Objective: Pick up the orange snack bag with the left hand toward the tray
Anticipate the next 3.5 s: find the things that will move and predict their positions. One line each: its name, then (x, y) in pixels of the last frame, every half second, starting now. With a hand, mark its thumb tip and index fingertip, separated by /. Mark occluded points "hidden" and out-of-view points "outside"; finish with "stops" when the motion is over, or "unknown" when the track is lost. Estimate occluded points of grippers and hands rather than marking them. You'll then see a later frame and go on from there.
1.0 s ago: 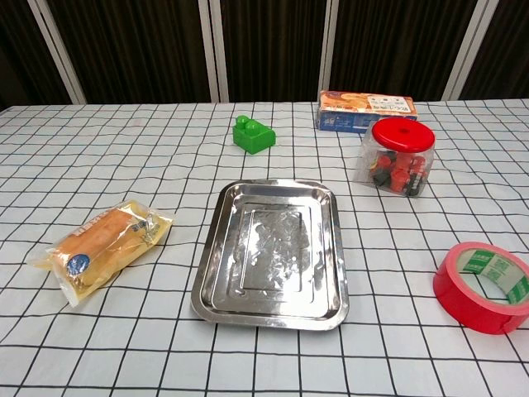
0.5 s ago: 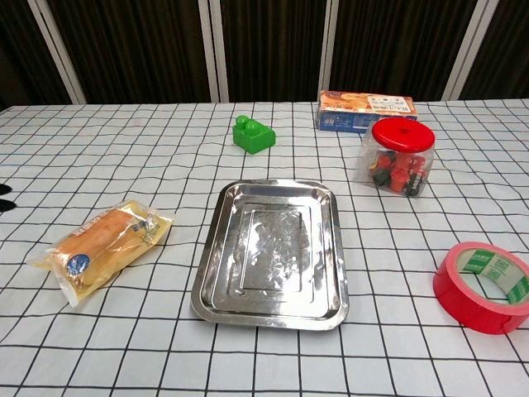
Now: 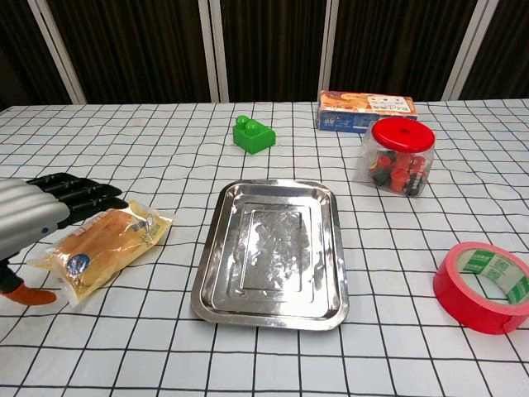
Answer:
orange snack bag: (104, 248) (108, 245) (103, 241) (114, 225) (180, 195) (269, 215) (275, 227) (275, 227)
left robot hand: (55, 298)/(127, 205) (76, 291)/(145, 208) (82, 276)/(123, 212) (95, 260)/(129, 198) (162, 229)/(193, 166) (248, 247)/(278, 173) (233, 250)/(274, 138) outside

